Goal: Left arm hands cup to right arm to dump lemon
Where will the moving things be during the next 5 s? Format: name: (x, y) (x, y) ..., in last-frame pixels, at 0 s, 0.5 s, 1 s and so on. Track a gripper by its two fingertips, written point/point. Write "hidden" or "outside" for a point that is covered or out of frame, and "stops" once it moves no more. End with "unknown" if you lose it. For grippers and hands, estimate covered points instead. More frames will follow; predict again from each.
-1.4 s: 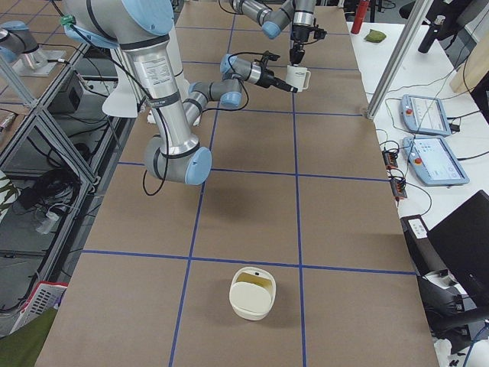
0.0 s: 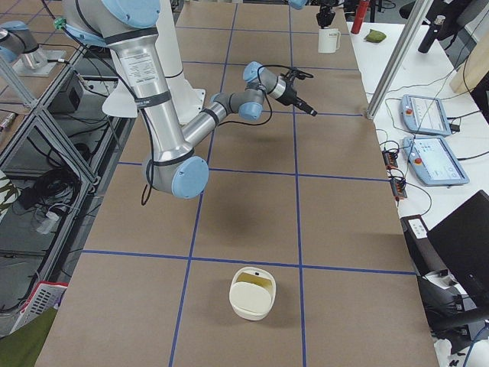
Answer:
white mug: (329, 41) (325, 35) (322, 29) (307, 28) (289, 29) (279, 32) (276, 36) (273, 40) stops
robot's left gripper: (323, 39)/(324, 39) (329, 31)/(329, 31) (323, 24)/(323, 24) (300, 24)/(300, 24) (285, 26)/(285, 26) (276, 28)/(276, 28) (273, 33)/(273, 33) (271, 33)/(271, 35) (270, 31)/(271, 36) (273, 19)/(273, 26) (280, 2)/(279, 8)
robot's right gripper: (305, 107)/(315, 114) (314, 131)/(325, 141) (310, 145)/(319, 158) (302, 153)/(309, 169) (296, 156)/(302, 173) (296, 155)/(301, 172) (296, 155)/(301, 173) (296, 153)/(301, 172) (297, 153)/(302, 171) (298, 163)/(303, 182) (287, 192)/(293, 215)

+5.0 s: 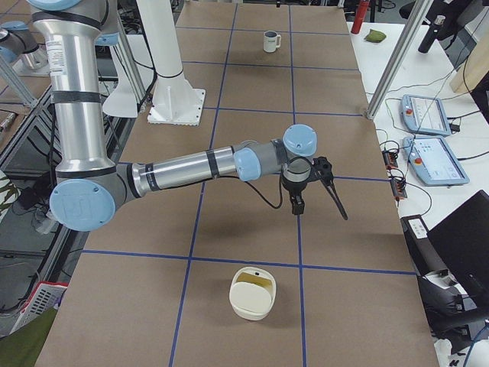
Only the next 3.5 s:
robot's left gripper: (279, 4)/(278, 10) outside stops
robot's right gripper: (289, 188)/(295, 211) (274, 213)/(279, 239) (268, 229)/(270, 255) (270, 228)/(271, 255) stops

